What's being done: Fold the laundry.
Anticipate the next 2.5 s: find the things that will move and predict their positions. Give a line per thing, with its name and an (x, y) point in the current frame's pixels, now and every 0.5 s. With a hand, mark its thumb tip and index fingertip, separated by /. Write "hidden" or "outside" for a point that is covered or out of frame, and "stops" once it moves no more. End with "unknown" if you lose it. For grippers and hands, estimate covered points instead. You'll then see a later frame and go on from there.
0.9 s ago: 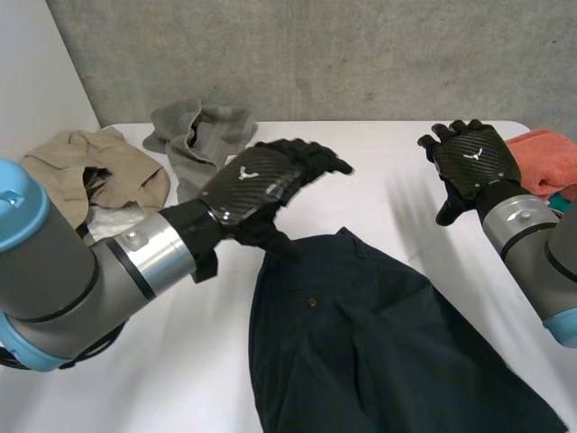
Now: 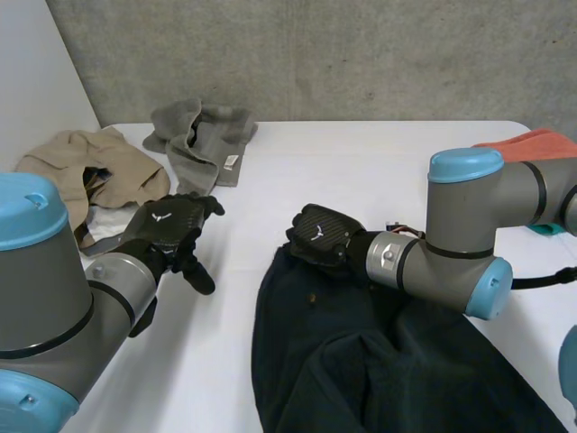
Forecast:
dark navy shorts: (383, 364) (367, 285) (374, 302) (379, 303) (383, 300) (383, 300)
left robot hand: (210, 290)/(222, 212) (205, 247)/(214, 167) (234, 267)/(244, 196) (253, 283)/(261, 258) (250, 275)/(258, 249) (252, 262)/(261, 239)
right robot hand: (305, 258)/(291, 244) (376, 142)/(364, 124) (442, 210)/(430, 189) (462, 219)/(447, 184) (468, 217)/(438, 150) (417, 210)/(403, 198)

